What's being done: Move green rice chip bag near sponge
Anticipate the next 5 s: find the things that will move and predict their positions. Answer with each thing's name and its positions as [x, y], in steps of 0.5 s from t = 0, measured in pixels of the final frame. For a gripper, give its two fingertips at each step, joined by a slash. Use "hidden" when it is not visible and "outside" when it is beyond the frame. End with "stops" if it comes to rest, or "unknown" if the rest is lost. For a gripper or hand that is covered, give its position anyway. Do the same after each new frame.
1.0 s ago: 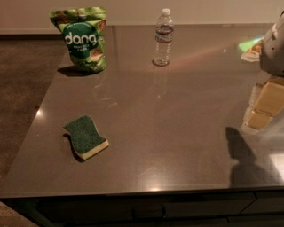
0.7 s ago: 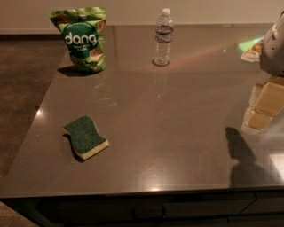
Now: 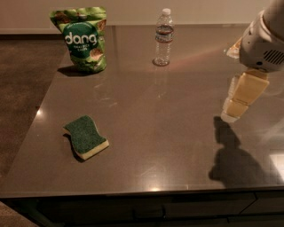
robot gripper: [228, 119]/[228, 53] [203, 106]/[211, 46] [179, 93]/[194, 39] [156, 80]/[177, 32] [140, 72]/[163, 27] [125, 65]/[149, 23] [111, 61]/[136, 20] [97, 56]/[123, 18] [86, 51]/[111, 16] [81, 48]/[103, 16] [79, 47]/[98, 20]

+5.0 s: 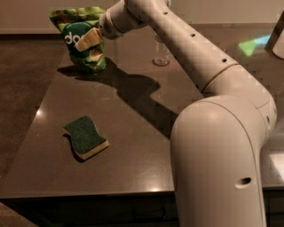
green rice chip bag: [83, 39] [86, 38] [91, 37] [96, 38] [102, 39] [111, 47] [120, 57] [120, 67] [121, 77] [120, 83] [121, 84]
robot gripper: [79, 47]/[98, 20] [85, 43]/[93, 31] [91, 42]/[95, 35] [97, 43]/[101, 36] [104, 45]/[108, 38] [114, 54]/[118, 47] [123, 65]/[126, 58] [124, 76]/[127, 69] [126, 87]/[128, 80] [125, 93]/[128, 86] [126, 95]/[128, 87]

